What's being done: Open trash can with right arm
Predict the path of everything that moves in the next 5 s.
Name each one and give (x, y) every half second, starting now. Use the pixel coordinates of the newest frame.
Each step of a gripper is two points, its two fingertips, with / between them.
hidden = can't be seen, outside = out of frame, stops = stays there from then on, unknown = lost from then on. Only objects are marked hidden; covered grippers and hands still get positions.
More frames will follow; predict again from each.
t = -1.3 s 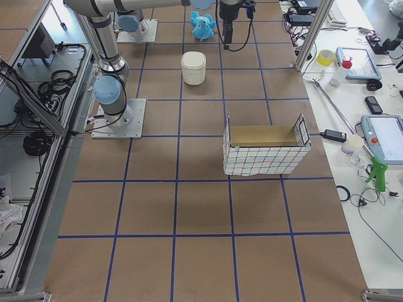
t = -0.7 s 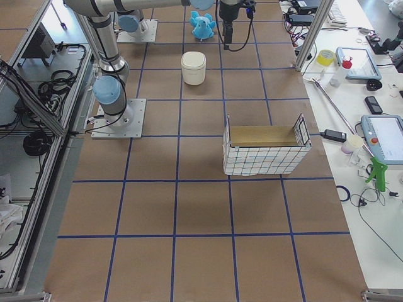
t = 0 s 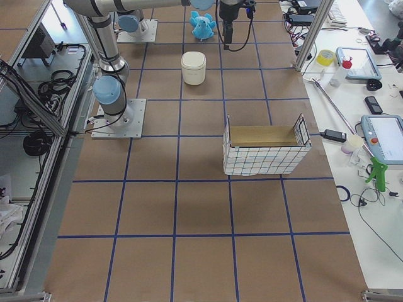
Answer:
robot's right gripper: (225, 36)/(226, 49) (225, 35)/(226, 48) (223, 29)/(222, 41) (211, 23)/(208, 32) (201, 33)/(201, 34) (197, 46)/(197, 46) (198, 53)/(198, 53) (195, 58)/(195, 58) (193, 60)/(193, 60) (193, 63)/(193, 63) (194, 55)/(194, 55)

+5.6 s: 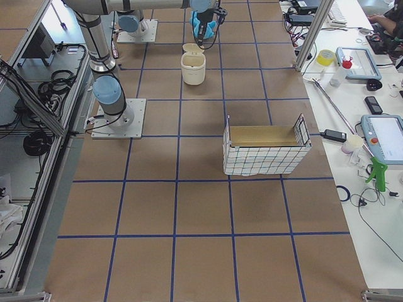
robot's right gripper: (200, 45)/(200, 46) (208, 43)/(208, 43) (214, 43)/(214, 47) (218, 39)/(220, 50) (226, 36)/(228, 47) (229, 37)/(231, 49) (226, 38)/(228, 50) (227, 40)/(228, 52) (226, 40)/(226, 53) (223, 37)/(223, 51) (219, 38)/(220, 51)

